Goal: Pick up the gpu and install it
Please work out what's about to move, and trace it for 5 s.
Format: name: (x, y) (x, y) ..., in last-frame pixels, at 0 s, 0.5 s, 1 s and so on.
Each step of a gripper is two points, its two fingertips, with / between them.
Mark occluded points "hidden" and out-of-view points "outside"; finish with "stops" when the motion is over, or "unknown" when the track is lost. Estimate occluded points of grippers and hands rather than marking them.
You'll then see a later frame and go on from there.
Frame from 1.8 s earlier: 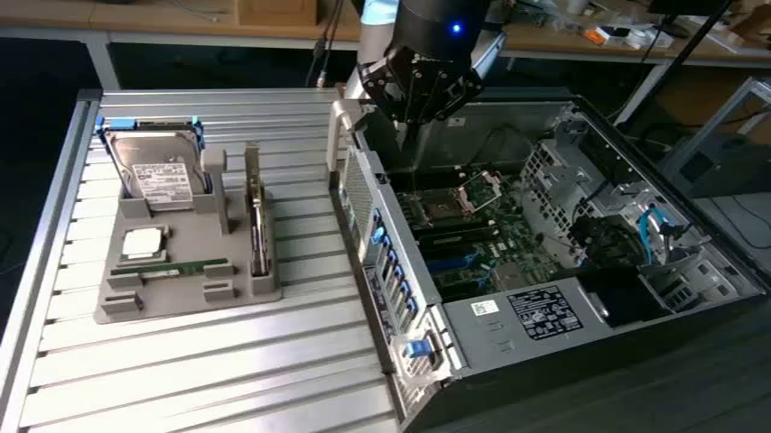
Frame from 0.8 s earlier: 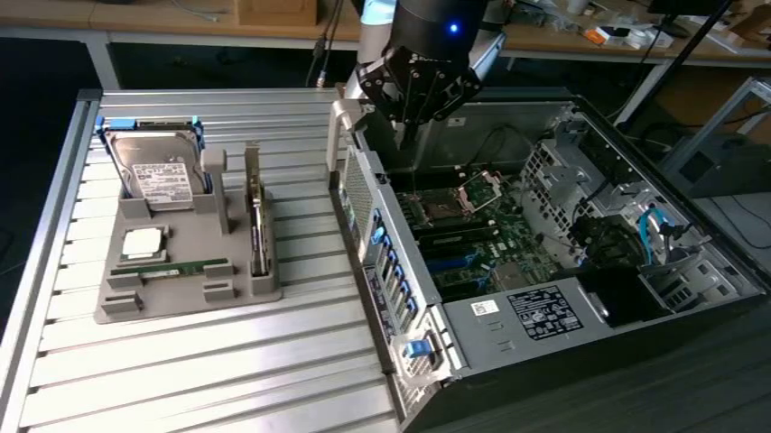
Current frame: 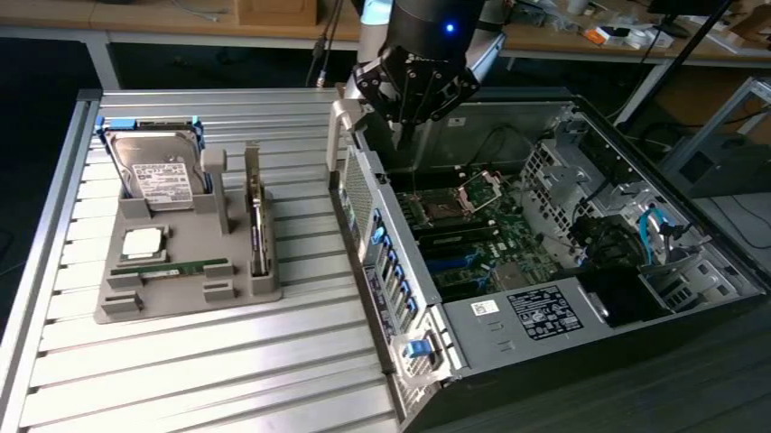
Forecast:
gripper: (400, 144)/(400, 144) (398, 144)/(397, 144) (396, 144)/(396, 144) (395, 144)/(395, 144) (394, 145)/(393, 145) (393, 145)/(392, 145) (391, 145)/(391, 145) (390, 145)/(389, 145) (388, 145)/(387, 145) stops

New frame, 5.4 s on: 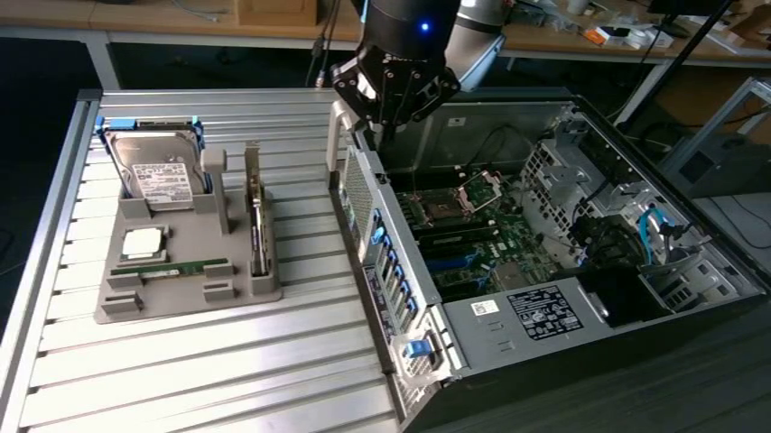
gripper: (382, 145)/(382, 145) (380, 145)/(379, 145) (378, 145)/(377, 146) (376, 146)/(376, 146) (375, 146)/(374, 146) (373, 146)/(373, 146) (371, 146)/(371, 146) (369, 146)/(369, 146) (367, 146)/(366, 146) stops

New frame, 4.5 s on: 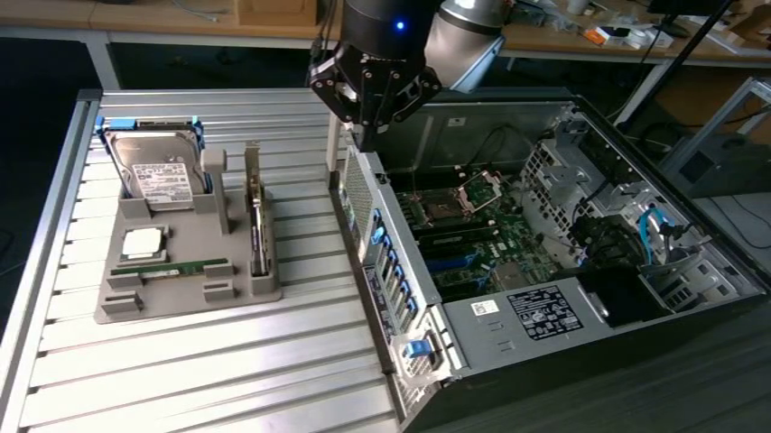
gripper: (365, 146)/(364, 146) (363, 146)/(362, 146) (361, 146)/(360, 147) (356, 147)/(356, 147) (354, 147)/(354, 147) (352, 147)/(352, 147) (351, 147)/(350, 147) (350, 147)/(349, 147) (347, 147)/(347, 147) stops

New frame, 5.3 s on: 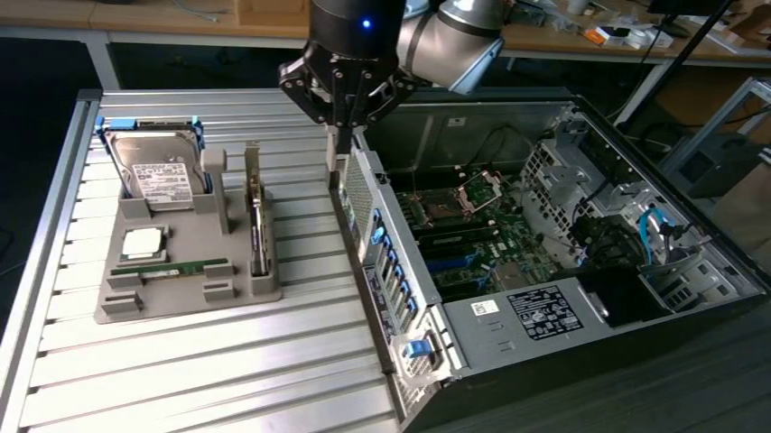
gripper: (341, 148)/(340, 148) (339, 148)/(338, 148) (337, 148)/(336, 148) (334, 148)/(334, 148) (331, 148)/(330, 148) (328, 148)/(328, 148) (325, 149)/(324, 149) (321, 149)/(321, 149) (318, 149)/(317, 149) stops

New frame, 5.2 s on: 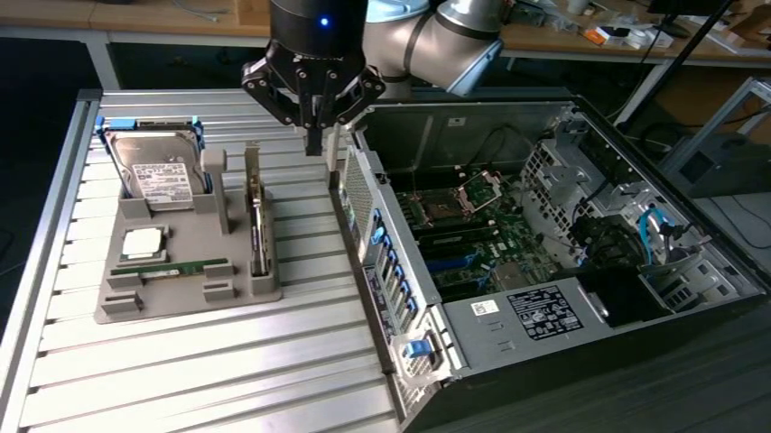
gripper: (312, 149)/(312, 149) (310, 149)/(309, 150) (307, 150)/(307, 150) (305, 150)/(304, 150) (302, 150)/(302, 150) (299, 150)/(299, 150) (296, 150)/(296, 150) (294, 151)/(293, 151) (291, 151)/(290, 151) (287, 151)/(286, 151) (284, 151)/(283, 151)

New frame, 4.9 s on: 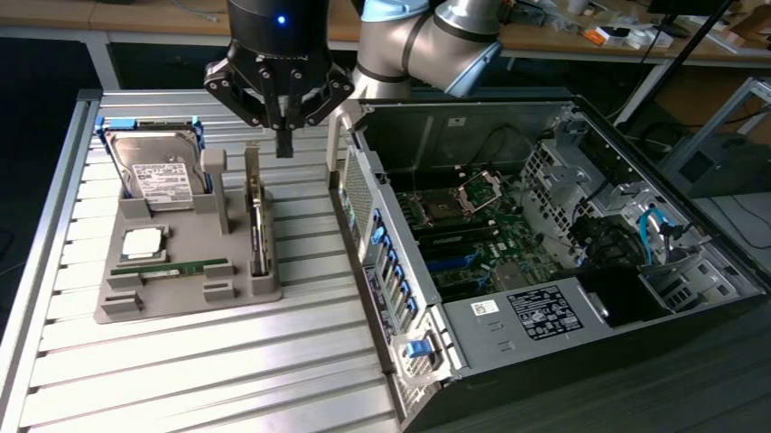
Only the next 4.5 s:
gripper: (284, 151)/(284, 151) (281, 151)/(280, 151) (278, 152)/(277, 152) (273, 152)/(272, 152) (270, 152)/(269, 152) (266, 152)/(265, 152) (262, 153)/(261, 153) (258, 153)/(258, 153) (254, 153)/(254, 153) (251, 153)/(250, 153)

